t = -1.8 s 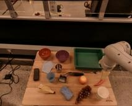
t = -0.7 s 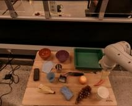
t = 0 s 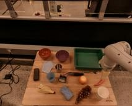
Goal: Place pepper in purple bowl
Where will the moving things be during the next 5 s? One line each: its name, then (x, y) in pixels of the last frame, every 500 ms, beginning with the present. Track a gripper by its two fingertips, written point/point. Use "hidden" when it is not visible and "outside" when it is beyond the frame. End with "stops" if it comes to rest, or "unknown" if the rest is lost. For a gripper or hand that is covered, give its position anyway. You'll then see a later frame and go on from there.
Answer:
robot's right gripper: (103, 78)/(100, 63) (103, 78)/(100, 63) (103, 78)/(100, 63) (103, 78)/(100, 63) (103, 78)/(100, 63) (103, 78)/(100, 63) (103, 78)/(100, 63) (104, 75)/(102, 61) (106, 75)/(104, 61) (111, 75)/(104, 62) (115, 76)/(106, 63)

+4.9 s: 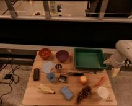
robot's right gripper: (114, 76)/(105, 63) (116, 78)/(108, 63) (116, 78)/(108, 63) (118, 81)/(110, 67) (117, 82)/(108, 69) (115, 86)/(105, 73) (112, 89)/(101, 75) (109, 89)/(98, 77) (108, 88)/(97, 77) (108, 89)/(97, 77) (109, 89)/(98, 77)

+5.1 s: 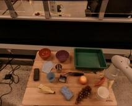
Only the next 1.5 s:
robot's right gripper: (108, 89)/(98, 77) (109, 89)/(98, 77) (106, 87)/(100, 80) (106, 87)/(100, 80)

